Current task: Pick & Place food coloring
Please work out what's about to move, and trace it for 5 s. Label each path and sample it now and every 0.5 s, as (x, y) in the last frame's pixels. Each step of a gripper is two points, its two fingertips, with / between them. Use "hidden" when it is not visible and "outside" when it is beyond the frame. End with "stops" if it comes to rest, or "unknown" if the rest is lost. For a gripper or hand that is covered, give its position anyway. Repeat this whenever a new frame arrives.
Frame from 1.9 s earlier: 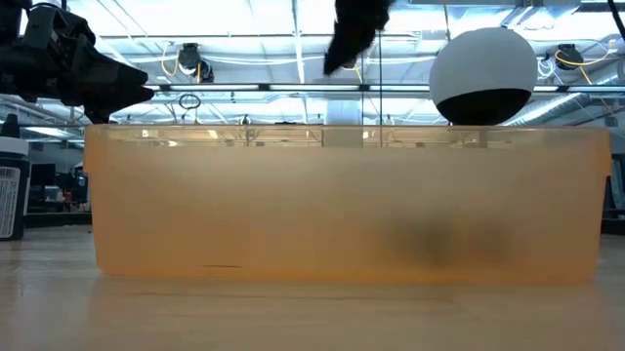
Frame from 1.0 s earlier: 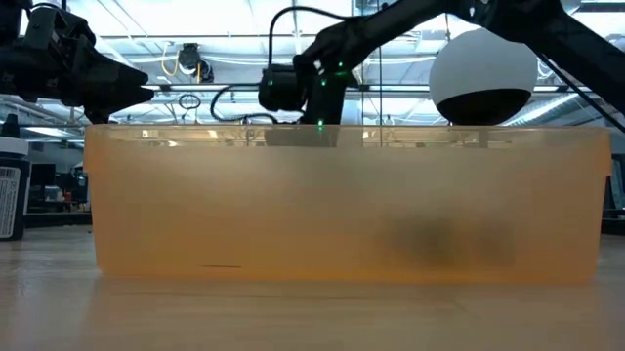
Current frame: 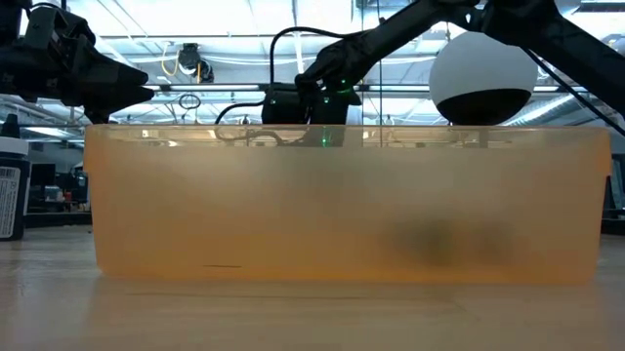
robot's right gripper: (315, 225)/(316, 222) (312, 224)/(313, 221) (313, 224)/(314, 220) (312, 214)/(313, 211) (307, 214)/(309, 212) (310, 222)/(311, 219) (309, 219)/(310, 216) (309, 219)/(310, 217) (312, 186)/(312, 185) (348, 72)/(345, 74) (374, 172)/(370, 172)

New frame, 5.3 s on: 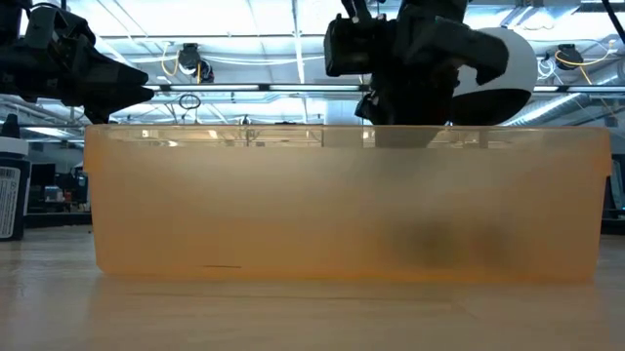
robot's left gripper: (158, 93)/(152, 79) (158, 93)/(152, 79) (158, 93)/(152, 79) (158, 93)/(152, 79) (158, 93)/(152, 79) (158, 93)/(152, 79) (158, 89)/(153, 74) (158, 89)/(153, 75) (167, 127)/(171, 115) (230, 147)/(233, 149) (257, 208)/(257, 216)
robot's right gripper: (385, 182)/(381, 182) (383, 191)/(379, 191) (387, 203)/(383, 202) (388, 195)/(379, 195) (377, 37)/(372, 51) (455, 68)/(447, 78) (491, 93)/(483, 102) (493, 99)/(486, 107) (490, 70)/(482, 82) stops

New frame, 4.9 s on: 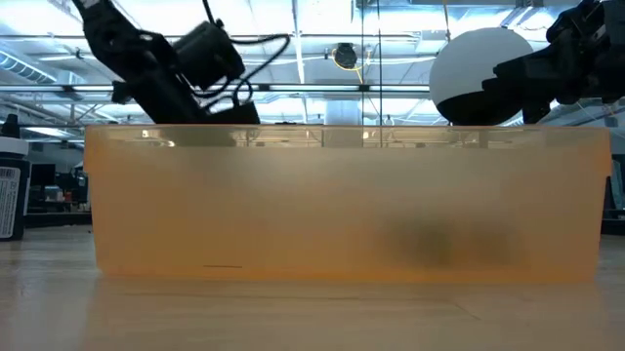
dark food coloring bottle: hidden hidden hidden hidden (300, 114) (294, 115) (293, 115) (292, 116) (288, 119) stops
robot's left gripper: (259, 198)/(259, 205) (249, 225)/(248, 231) (248, 229)/(247, 231) (266, 200)/(266, 202) (287, 143)/(287, 143) (284, 121)/(284, 121) (285, 121)/(285, 121) (283, 123)/(283, 123) (279, 126)/(279, 126) stops
robot's right gripper: (490, 68)/(482, 80) (490, 68)/(482, 80) (490, 68)/(482, 80) (490, 68)/(482, 80) (489, 73)/(482, 84) (488, 46)/(480, 60) (419, 82)/(417, 90) (319, 104)/(322, 108) (310, 104)/(316, 113) (307, 93)/(311, 105) (281, 115)/(288, 122)

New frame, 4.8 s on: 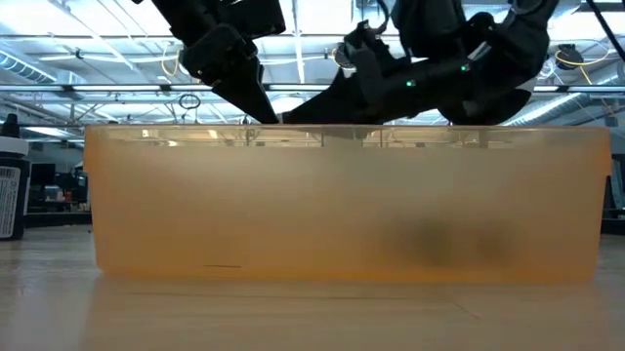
dark food coloring bottle: (287, 120) (284, 123) (284, 123) (284, 123) (284, 131) (320, 59) (319, 46) (318, 32) (316, 19) stops
robot's left gripper: (280, 125)/(280, 126) (276, 129)/(275, 129) (276, 129)/(275, 129) (275, 129)/(275, 129) (283, 103)/(284, 100) (303, 36)/(309, 29) (313, 28)/(319, 17) (311, 37)/(317, 27) (304, 25)/(306, 12) (317, 36)/(319, 24) (317, 27)/(319, 13)
robot's right gripper: (289, 116)/(295, 124) (284, 125)/(290, 130) (283, 120)/(288, 125) (286, 125)/(287, 126) (290, 133)/(291, 134) (323, 63)/(324, 65) (325, 15)/(325, 18) (322, 20)/(322, 23) stops

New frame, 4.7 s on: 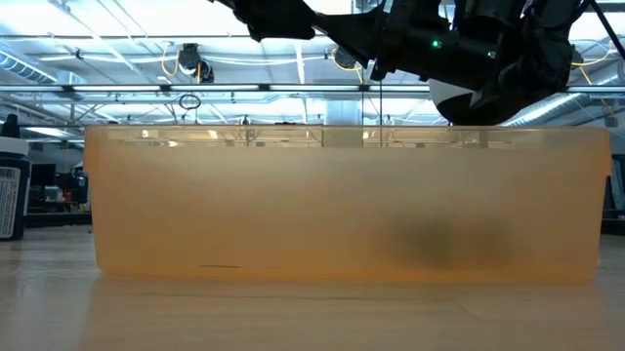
dark food coloring bottle: (316, 19) (316, 19) (316, 19) (296, 45) (261, 100) hidden hidden hidden hidden hidden hidden
robot's left gripper: (317, 36)/(319, 23) (316, 29)/(318, 16) (316, 26)/(317, 19) (301, 45)/(301, 42) (250, 93)/(249, 89) (283, 140)/(280, 139) (281, 191)/(278, 191) (286, 215)/(283, 216) (279, 175)/(271, 170) (183, 110)/(194, 112) (137, 167)/(151, 169)
robot's right gripper: (321, 22)/(321, 25) (321, 22)/(321, 25) (321, 22)/(321, 25) (318, 24)/(319, 37) (322, 12)/(324, 31) (345, 7)/(344, 24) (346, 9)/(345, 26) (346, 10)/(345, 26) (346, 12)/(345, 28) (346, 20)/(345, 35) (346, 28)/(345, 42)

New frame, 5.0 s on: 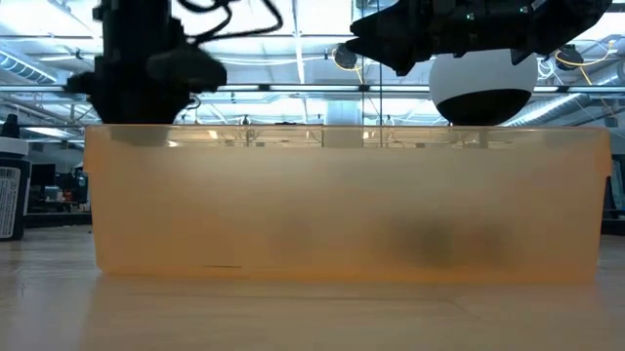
white-capped food coloring bottle: hidden hidden hidden hidden hidden hidden hidden hidden (225, 100) (286, 82) (293, 88)
robot's left gripper: (137, 167)/(151, 169) (151, 219)/(176, 218) (138, 238)/(160, 238) (147, 237)/(167, 238) (131, 240)/(155, 239) (116, 242)/(142, 241) (127, 241)/(144, 241) (110, 201)/(114, 202) (238, 90)/(239, 89) (288, 98)/(290, 96) (293, 97)/(294, 95)
robot's right gripper: (346, 28)/(345, 42) (346, 29)/(345, 43) (346, 28)/(345, 42) (346, 27)/(345, 41) (346, 27)/(345, 42) (346, 28)/(345, 42) (346, 26)/(345, 41) (346, 26)/(345, 40) (350, 45)/(347, 58) (344, 52)/(341, 65) (319, 59)/(316, 72)

